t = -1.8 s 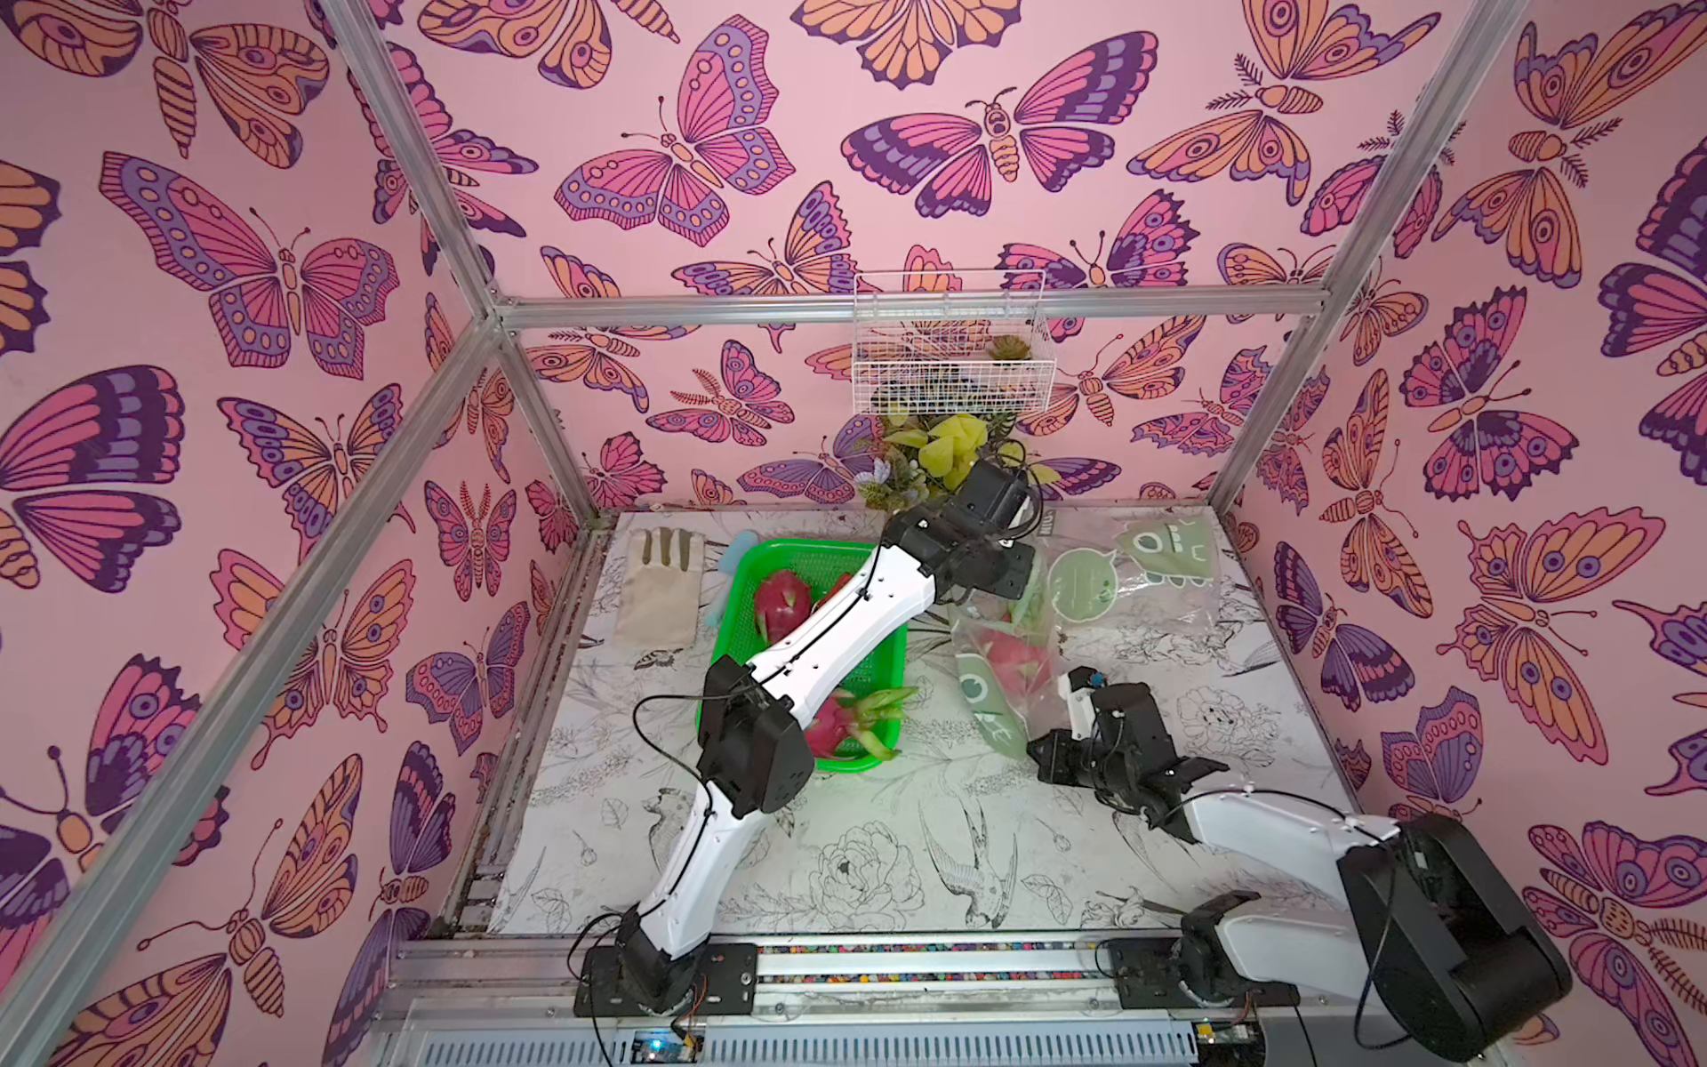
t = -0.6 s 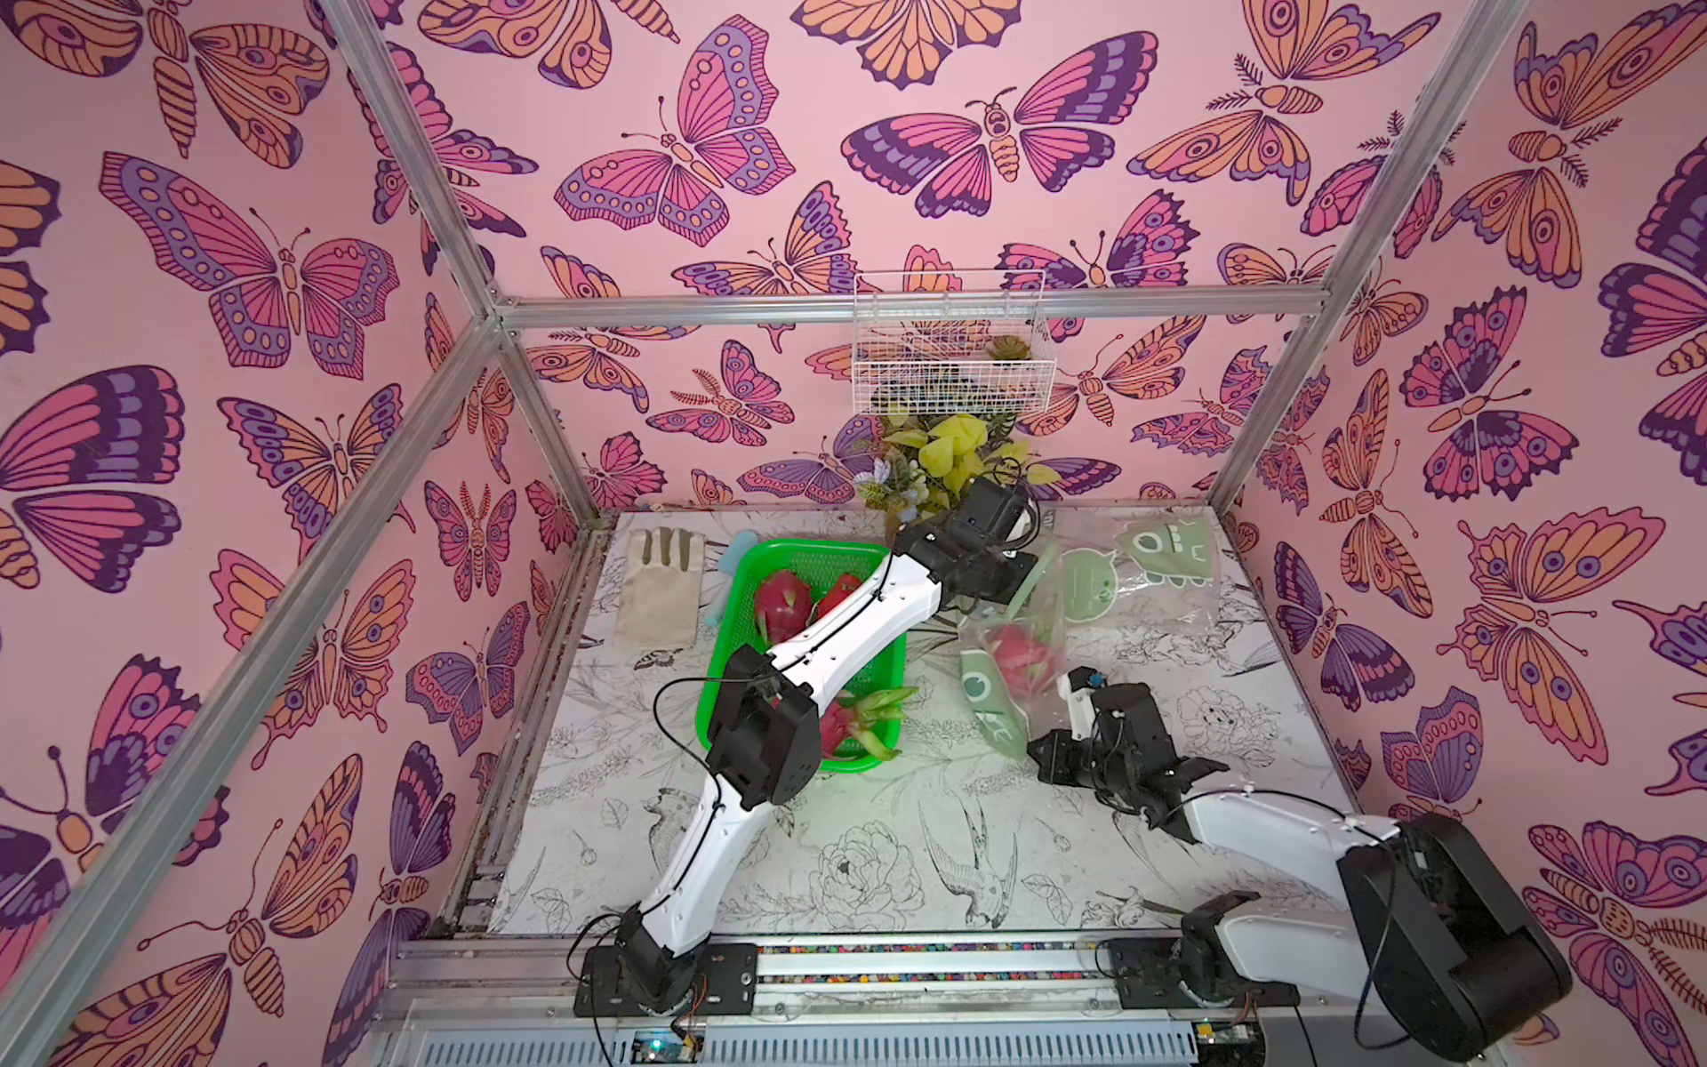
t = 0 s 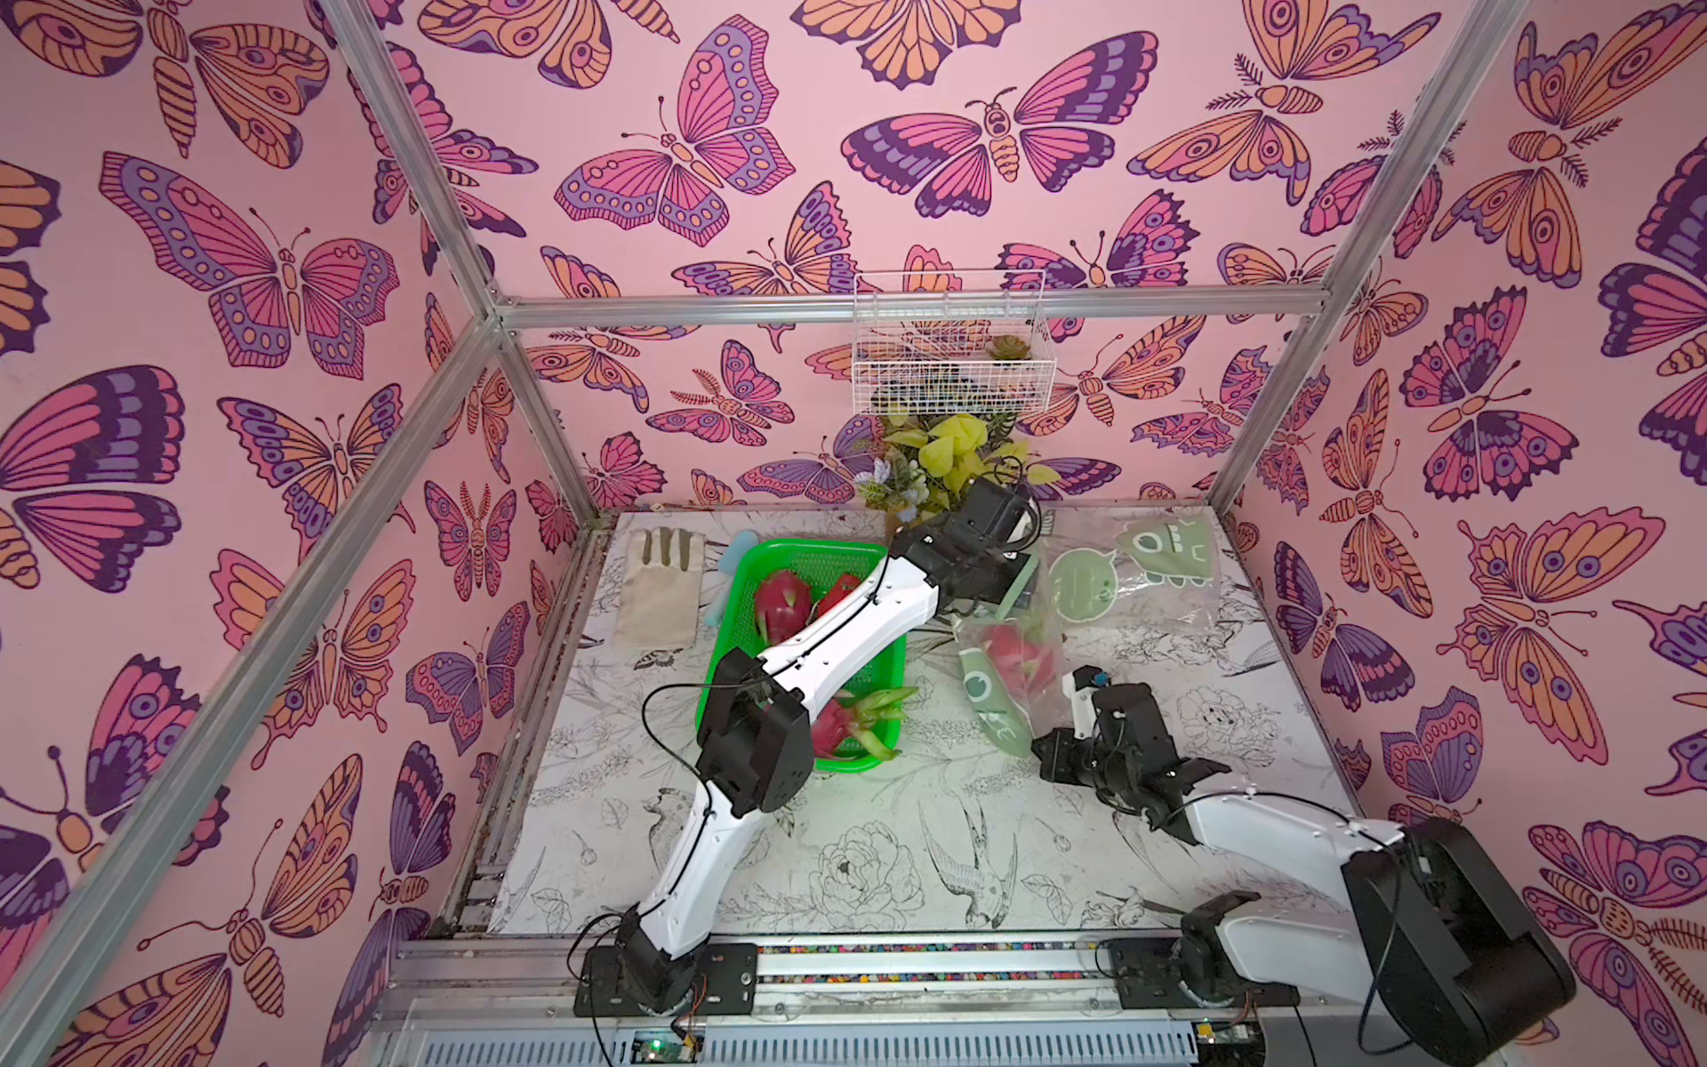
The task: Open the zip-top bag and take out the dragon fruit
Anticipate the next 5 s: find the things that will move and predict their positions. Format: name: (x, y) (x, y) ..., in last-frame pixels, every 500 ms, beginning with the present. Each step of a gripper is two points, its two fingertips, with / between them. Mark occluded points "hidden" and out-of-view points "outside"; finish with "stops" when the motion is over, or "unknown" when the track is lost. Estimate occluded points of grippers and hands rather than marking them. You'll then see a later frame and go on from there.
pink dragon fruit: (1014, 656) (998, 614) (995, 612) (995, 604) (967, 607) (957, 608) (958, 606) (965, 600) stops
clear zip-top bag with green print: (1011, 667) (1008, 656) (1007, 649) (1006, 637) (984, 639) (967, 645) (959, 647) (963, 643) (965, 639) (971, 650) (976, 670)
robot's left gripper: (1024, 582)/(1026, 583) (1028, 553)/(1029, 554) (1024, 553)/(1026, 554) (1018, 538)/(1020, 538) (983, 562)/(984, 563) (976, 544)/(978, 545) (983, 536)/(985, 536) (1000, 534)/(1001, 535) stops
robot's right gripper: (1034, 746)/(1035, 746) (1035, 738)/(1037, 738) (1032, 727)/(1033, 727) (1027, 707)/(1028, 707) (1028, 718)/(1037, 720) (1043, 697)/(1075, 697) (1010, 680)/(1046, 664) (986, 672)/(1006, 652) (1007, 645)/(1008, 645) (1013, 660)/(1014, 659) (1027, 655)/(1042, 649)

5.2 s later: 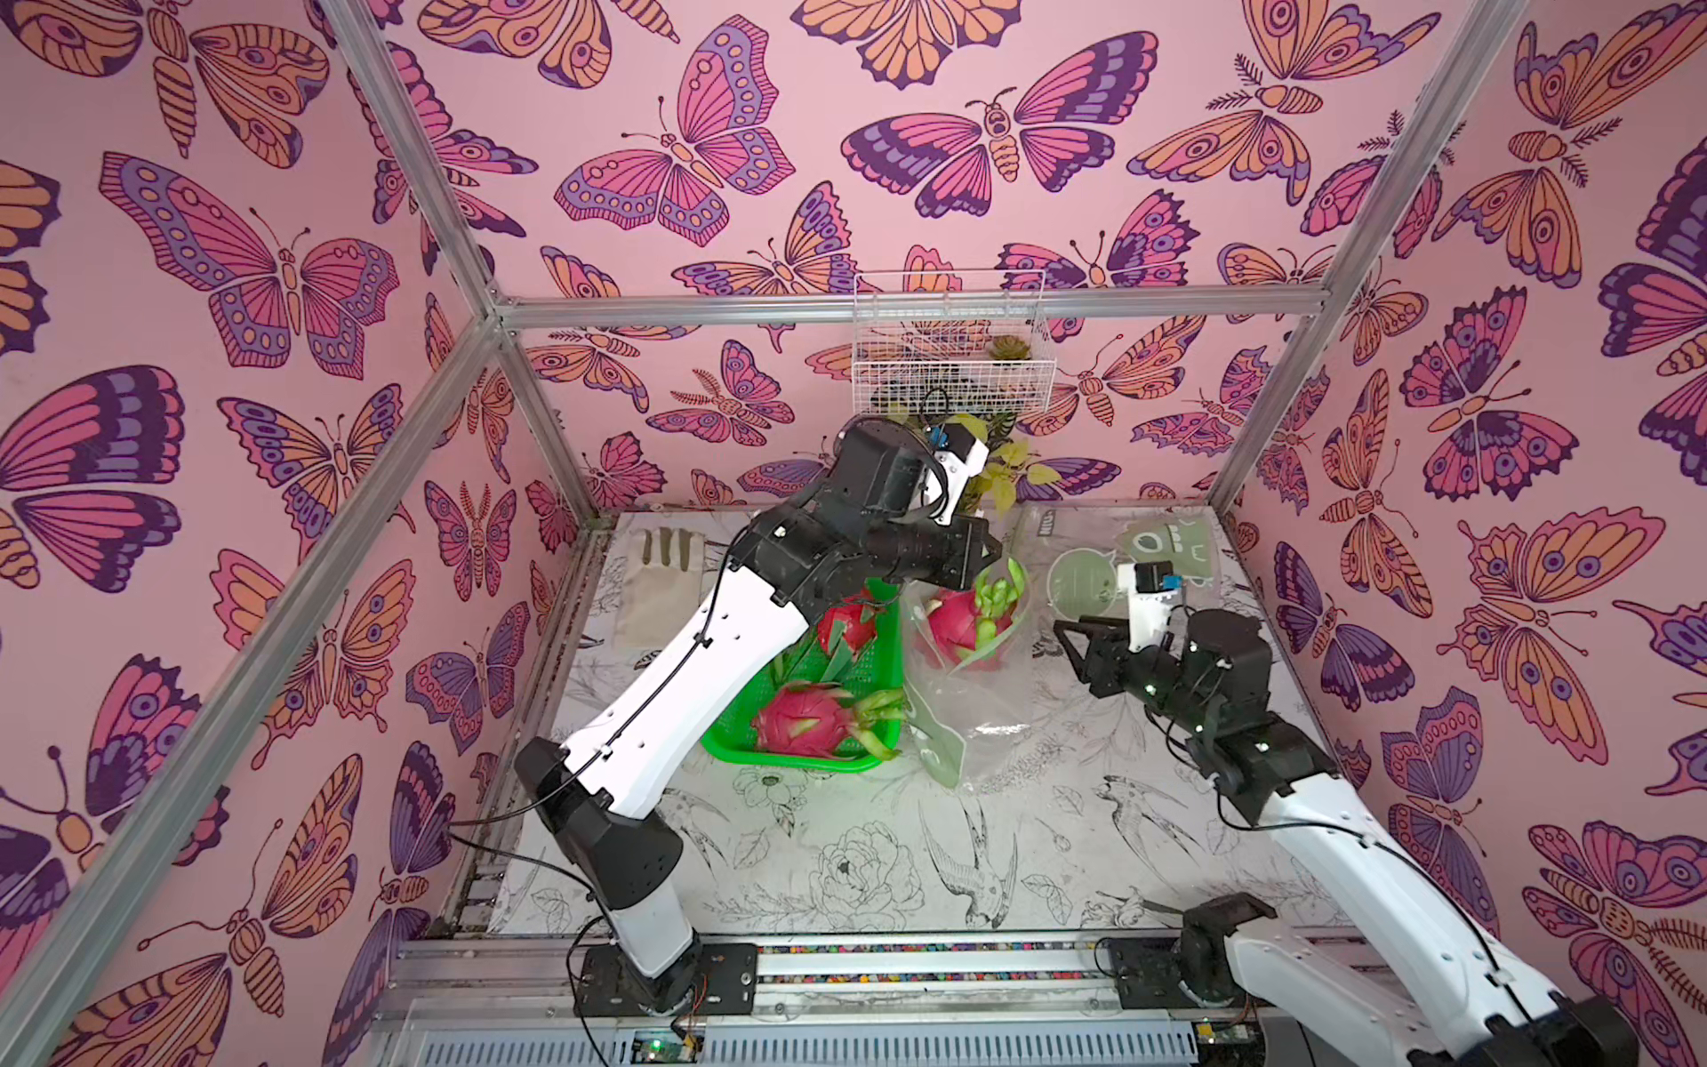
pink dragon fruit: (963, 619) (979, 638) (984, 640) (974, 655) (967, 657) (964, 637) (958, 615) (956, 601) (963, 588) (968, 578) (972, 574)
robot's left gripper: (999, 551)/(1001, 552) (1013, 579)/(1015, 579) (1017, 578)/(1019, 578) (1015, 582)/(1016, 582) (1026, 638)/(1027, 639) (1035, 567)/(1037, 567) (1003, 521)/(1005, 521) (992, 508)/(993, 508) stops
robot's right gripper: (1056, 624)/(1079, 620) (1045, 598)/(1070, 608) (1038, 632)/(1052, 637) (1063, 638)/(1065, 639) (1058, 622)/(1059, 623) (1047, 623)/(1049, 624) (1038, 621)/(1055, 627) (1023, 651)/(1055, 646) (1028, 654)/(1061, 635) (967, 673)/(1010, 654) (988, 647)/(989, 646)

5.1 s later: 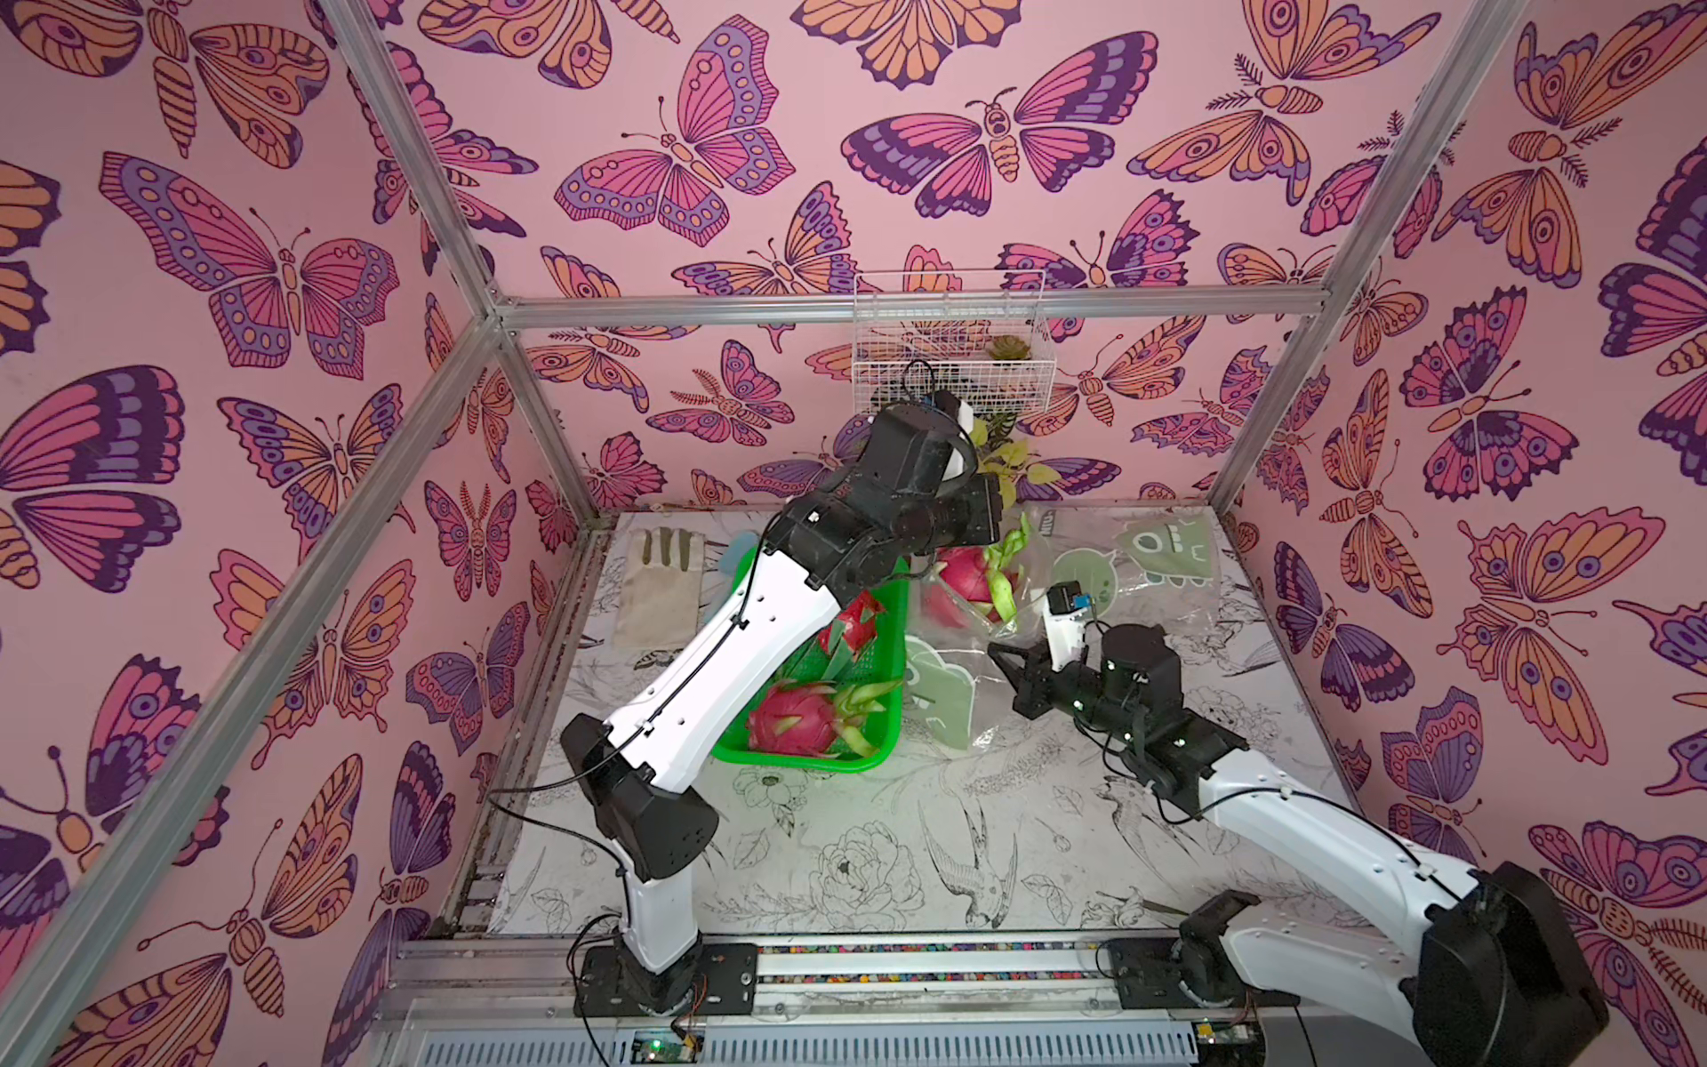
pink dragon fruit: (974, 574) (979, 560) (983, 591) (993, 619) (984, 641) (964, 665) (972, 680) (974, 688) (971, 693) (979, 659) (988, 634)
clear zip-top bag with green print: (965, 659) (963, 644) (972, 665) (980, 682) (992, 698) (990, 704) (1001, 706) (1006, 708) (1008, 709) (987, 707) (979, 692)
robot's left gripper: (999, 502)/(1001, 502) (1010, 484)/(1012, 483) (1016, 529)/(1017, 529) (1037, 571)/(1038, 572) (1011, 600)/(1012, 601) (958, 632)/(973, 632) (936, 639)/(967, 641) (935, 673)/(967, 673) (948, 673)/(949, 673) (943, 631)/(945, 631) (954, 574)/(955, 574)
robot's right gripper: (989, 648)/(991, 648) (981, 639)/(982, 638) (997, 656)/(998, 655) (1001, 674)/(1002, 673) (1021, 680)/(1022, 679) (1023, 686)/(1024, 686) (1031, 688)/(1032, 687) (1032, 688)/(1033, 687) (1037, 684)/(1038, 683) (1037, 682)/(1038, 682) (1024, 672)/(1025, 672)

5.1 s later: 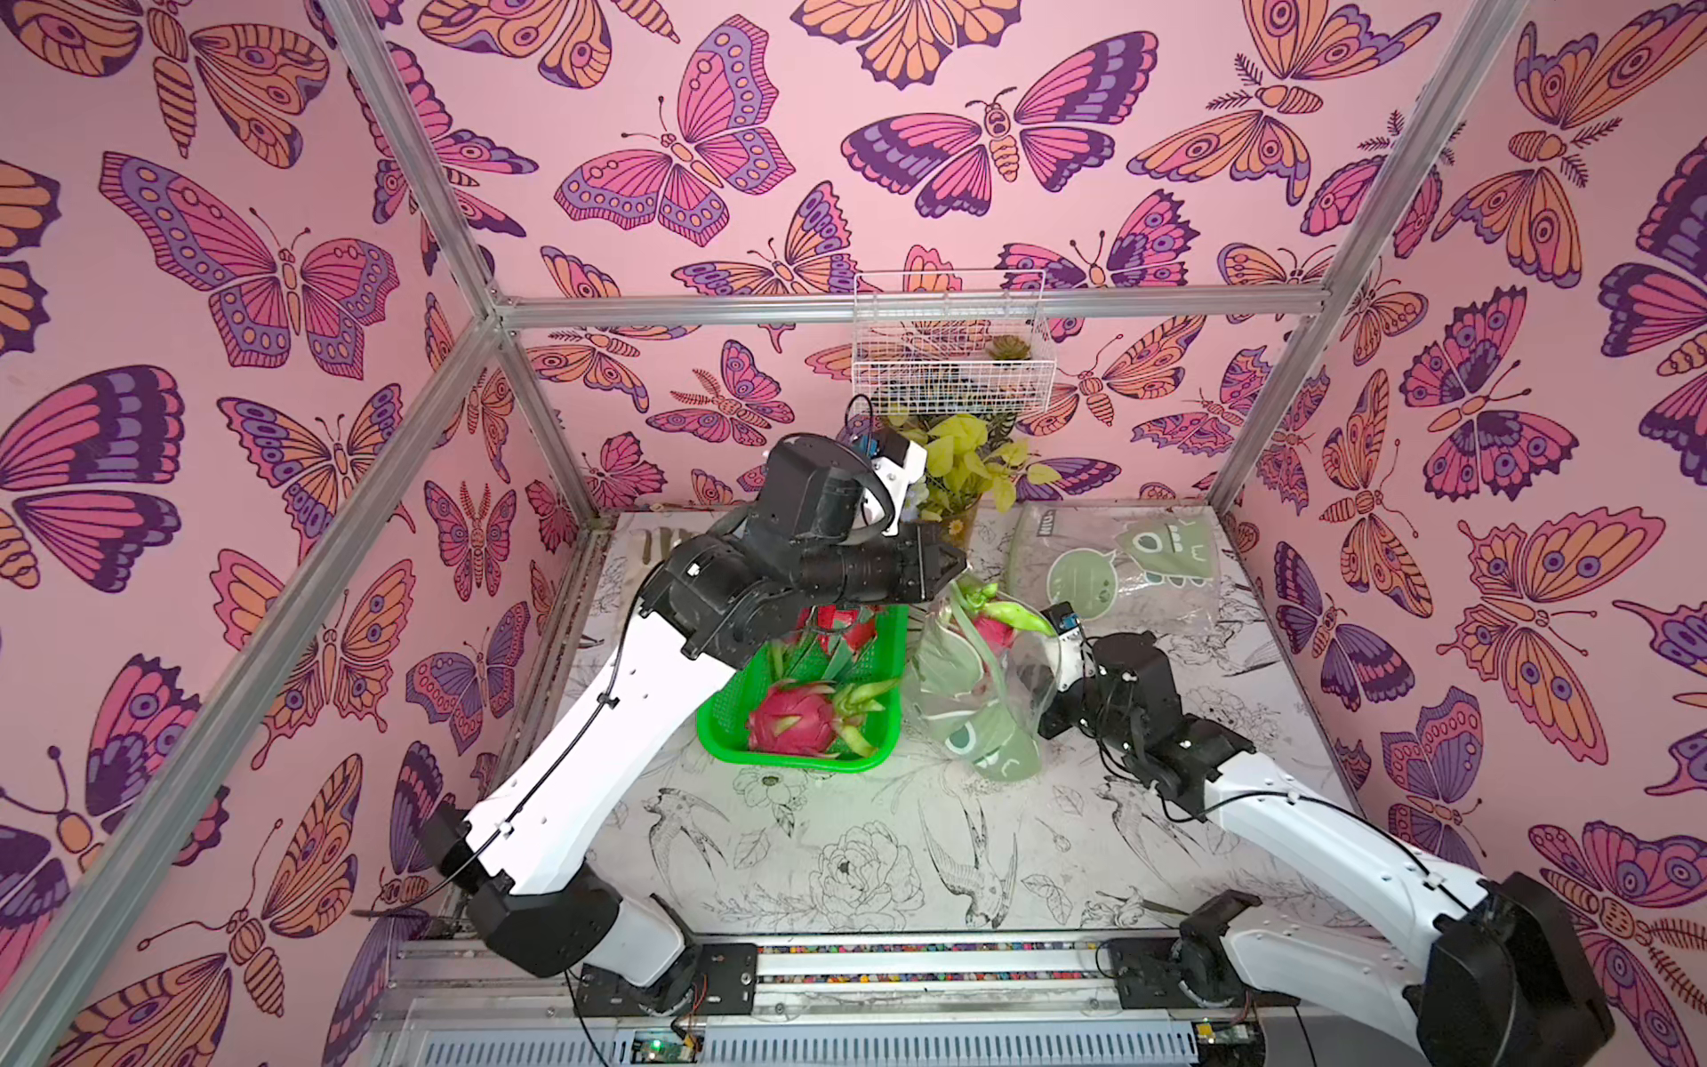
pink dragon fruit: (990, 630) (976, 658) (969, 676) (971, 678) (971, 678) (971, 680) (979, 661) (992, 629) (993, 619) (1006, 619) (1042, 656)
clear zip-top bag with green print: (979, 688) (974, 677) (971, 678) (971, 693) (971, 698) (971, 702) (971, 698) (969, 689) (969, 678) (993, 673) (1030, 704)
robot's left gripper: (963, 560)/(964, 560) (990, 504)/(992, 504) (973, 538)/(974, 538) (955, 605)/(971, 608) (941, 600)/(991, 613) (956, 629)/(1006, 646) (981, 635)/(983, 636) (969, 571)/(972, 571) (980, 574)/(982, 574) (989, 567)/(991, 567) (1039, 617)/(1041, 618)
robot's right gripper: (1020, 671)/(1021, 670) (1012, 685)/(1013, 684) (1018, 690)/(1019, 689) (1015, 692)/(1016, 692) (1014, 696)/(1015, 695) (1014, 696)/(1015, 695) (1019, 693)/(1021, 693) (1014, 676)/(1015, 675) (1003, 683)/(1027, 674) (1099, 637)/(1135, 642) (1066, 582)/(1091, 583)

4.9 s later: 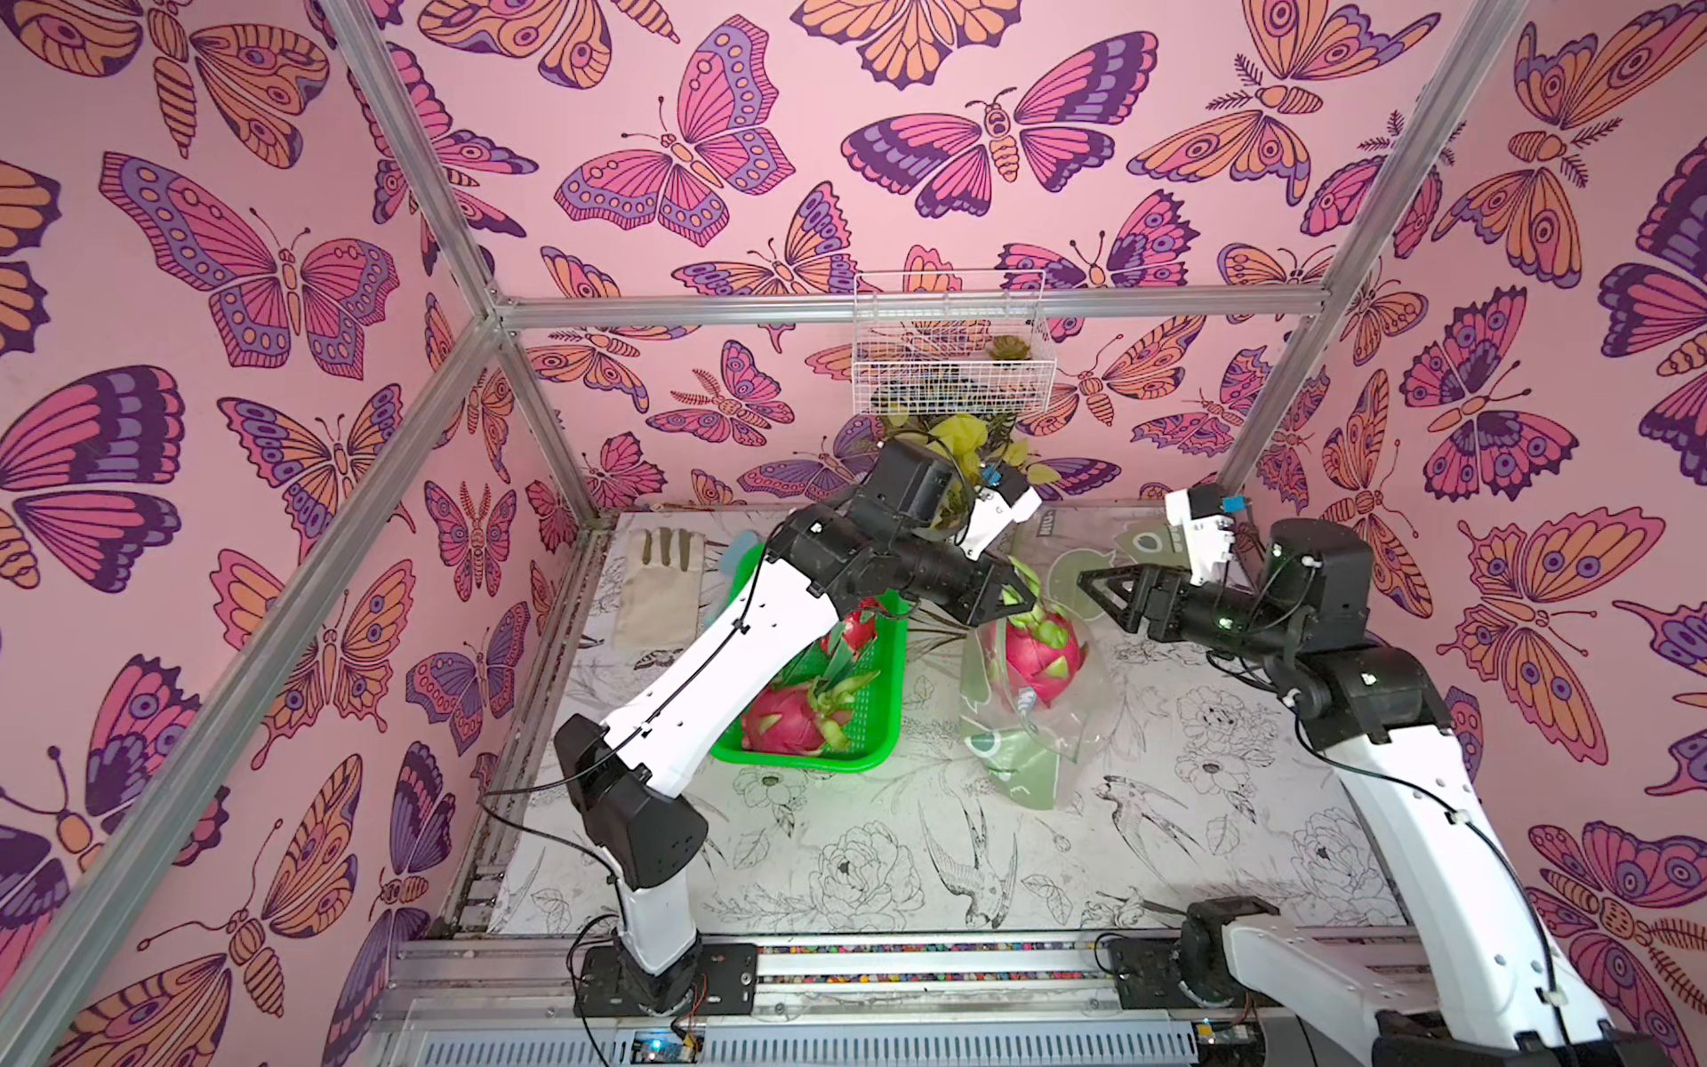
pink dragon fruit: (1040, 651) (1047, 678) (1052, 696) (1068, 697) (1051, 651) (1037, 618) (1025, 590) (1019, 560) (1033, 525) (1046, 518) (971, 464)
clear zip-top bag with green print: (1029, 699) (1034, 726) (1029, 769) (1046, 779) (1019, 760) (1013, 716) (1015, 666) (1015, 622) (1006, 602) (990, 612) (995, 619)
robot's left gripper: (1031, 602)/(1032, 603) (1045, 634)/(1047, 635) (1049, 641)/(1050, 642) (1060, 643)/(1061, 645) (1051, 596)/(1053, 598) (982, 524)/(985, 524) (993, 510)/(996, 510) (1013, 513)/(1015, 513) (1006, 460)/(1008, 459) (1025, 461)/(1026, 460) (930, 407)/(932, 406)
robot's right gripper: (1082, 577)/(1109, 580) (1034, 593)/(1054, 592) (1021, 607)/(1032, 607) (1028, 600)/(1029, 600) (1031, 620)/(1048, 626) (1065, 623)/(1102, 627) (1037, 631)/(1077, 626) (1035, 632)/(1081, 628) (1028, 648)/(1073, 648) (1018, 647)/(1047, 642) (1028, 647)/(1067, 648)

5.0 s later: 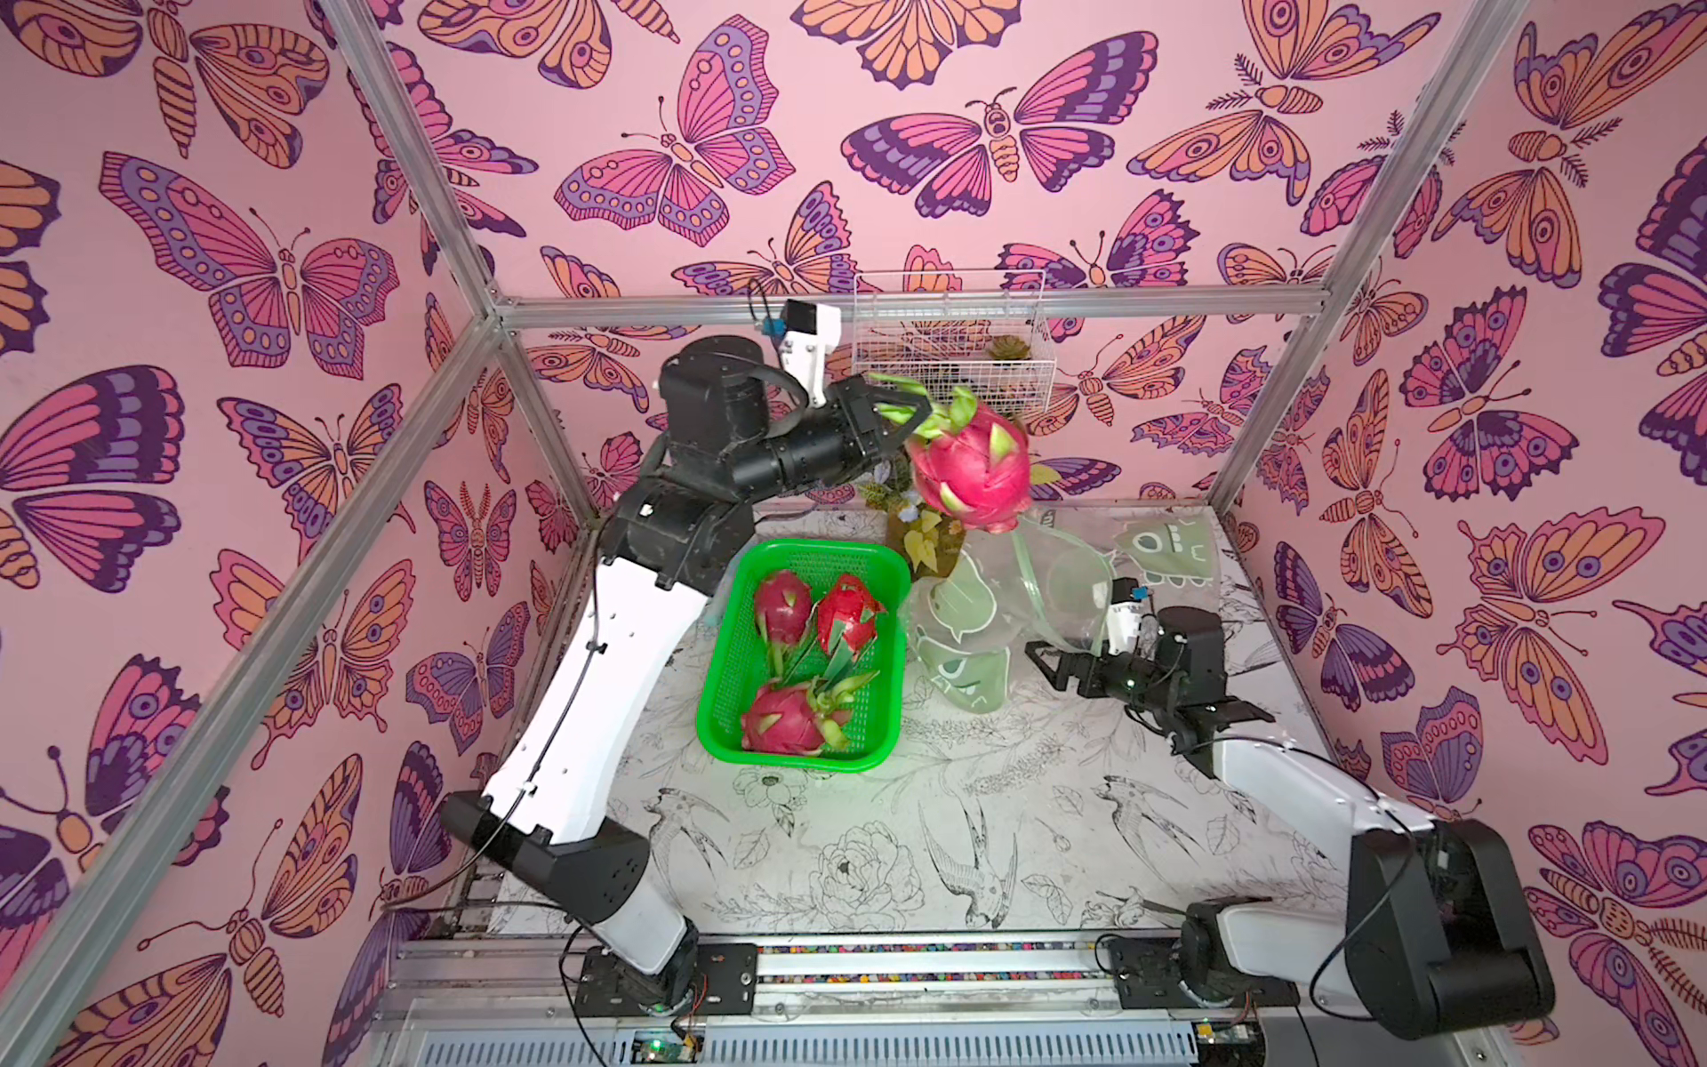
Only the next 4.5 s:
pink dragon fruit: (971, 464) (867, 587) (822, 619) (796, 621) (774, 628) stops
clear zip-top bag with green print: (995, 619) (1075, 638) (1062, 646) (1062, 648) (1058, 648) (1050, 647) stops
robot's left gripper: (930, 407)/(932, 406) (845, 524)/(848, 523) (809, 568)/(812, 568) (759, 576)/(799, 563) (680, 544)/(741, 527) (616, 654)/(675, 636) (636, 636)/(696, 628) (627, 641)/(687, 633) (660, 653)/(718, 651) (663, 633)/(729, 631)
robot's right gripper: (1028, 647)/(1067, 648) (1148, 604)/(1210, 633) (1155, 602)/(1222, 630) (1143, 620)/(1210, 644) (1157, 629)/(1226, 650) (1128, 650)/(1192, 663) (1116, 648)/(1180, 656) stops

